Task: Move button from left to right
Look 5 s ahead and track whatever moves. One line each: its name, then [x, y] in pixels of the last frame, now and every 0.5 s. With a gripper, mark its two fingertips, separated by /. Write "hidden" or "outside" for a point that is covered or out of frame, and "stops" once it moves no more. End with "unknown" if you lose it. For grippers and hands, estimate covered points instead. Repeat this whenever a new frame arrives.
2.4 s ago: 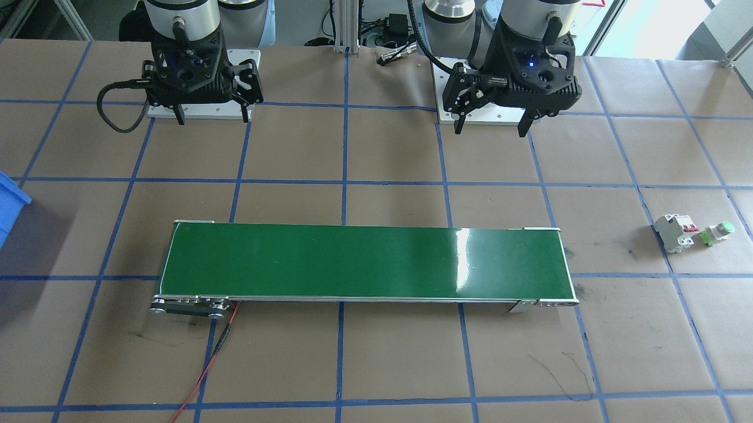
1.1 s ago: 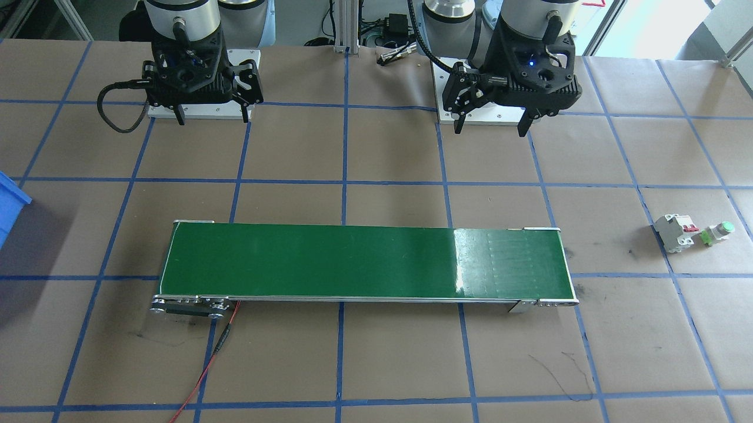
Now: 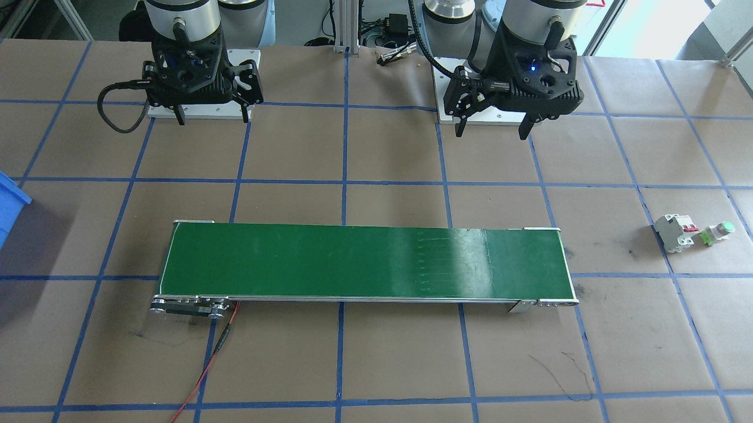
right gripper: [459, 136]/[522, 139] [584, 160]/[607, 152] [681, 185]/[685, 172] [747, 210]/[751, 198] [734, 221]/[737, 209] [720, 231]/[724, 220] [714, 234]/[719, 221] [710, 235]/[716, 221] [716, 234]/[721, 221] [721, 232]/[725, 221] [720, 227]/[723, 217]

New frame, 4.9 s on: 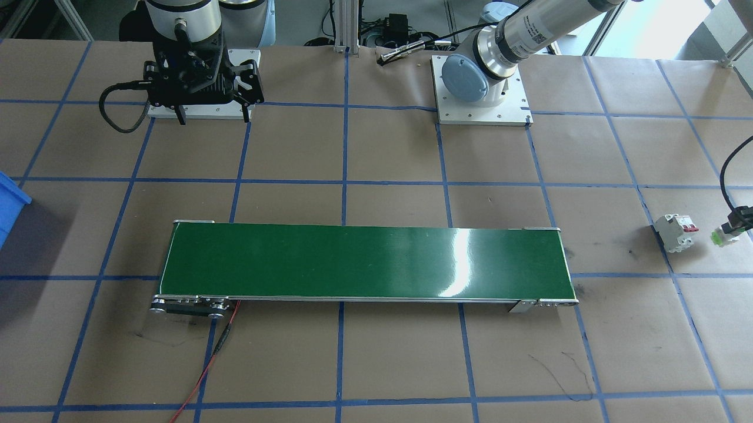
green push button with white body: [726, 234] [708, 218] [689, 202] [667, 196] [643, 194] [603, 204] [565, 223] [545, 241] [535, 249] [529, 252] [520, 255]
left gripper: [182, 125]/[246, 122] [182, 125]/[246, 122] [182, 125]/[246, 122] [182, 125]/[246, 122] [182, 125]/[247, 122] [183, 125]/[247, 123] [184, 130]/[248, 127] [186, 139]/[250, 136] [178, 166]/[241, 162] [166, 200]/[227, 194] [157, 229]/[217, 221]
right gripper: [725, 231]/[728, 221] [706, 215]/[709, 205] [687, 199]/[691, 190] [666, 194]/[668, 185] [644, 192]/[645, 182] [604, 204]/[605, 191] [567, 225]/[566, 209] [548, 246]/[546, 230] [538, 254]/[536, 238] [532, 257]/[529, 241] [526, 260]/[524, 241]

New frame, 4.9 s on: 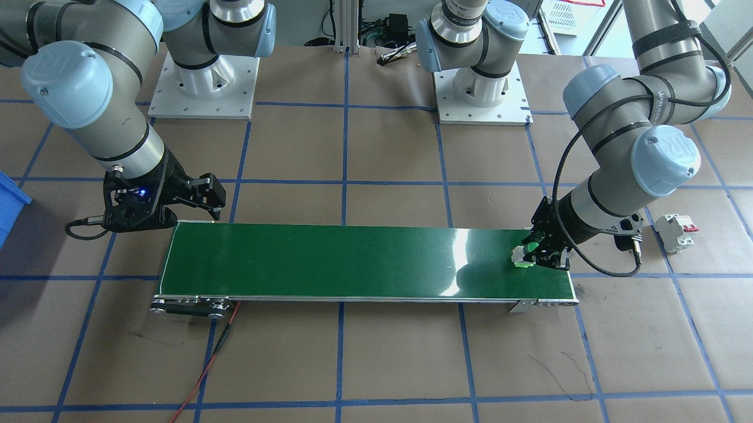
green push button with white body: [525, 255] [507, 255] [484, 255] [450, 254] [415, 254] [381, 254] [347, 253] [312, 252] [276, 251] [247, 251] [184, 248]
left gripper: [156, 226]/[216, 219] [158, 237]/[217, 228] [159, 247]/[218, 237] [161, 252]/[220, 243] [163, 258]/[222, 249] [172, 262]/[230, 254] [189, 264]/[246, 257] [215, 266]/[267, 260] [244, 268]/[289, 263] [235, 262]/[261, 259] [173, 259]/[198, 252]
right gripper: [527, 258]/[525, 243] [524, 265]/[521, 234] [522, 260]/[528, 222] [524, 229]/[563, 201] [527, 199]/[598, 181] [517, 174]/[603, 164] [488, 159]/[556, 154] [477, 151]/[541, 149] [475, 146]/[540, 146] stops

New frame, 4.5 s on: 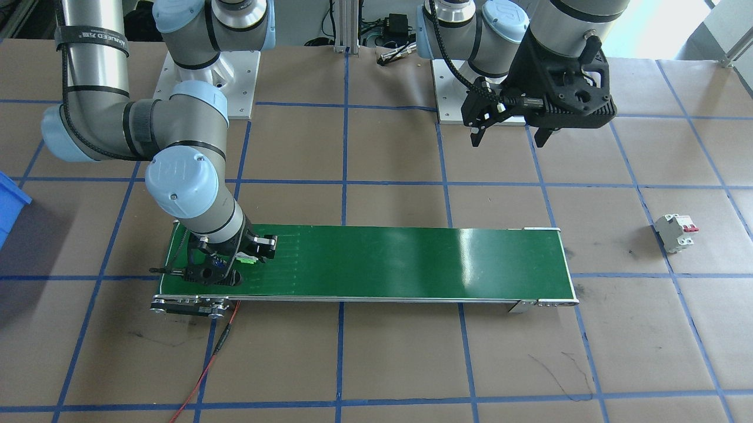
green push button with white body: [247, 251] [184, 248] [139, 246] hidden hidden hidden hidden hidden hidden hidden hidden
left gripper: [235, 262]/[261, 258] [172, 259]/[198, 252] [128, 257]/[153, 248] outside outside outside outside outside outside outside outside

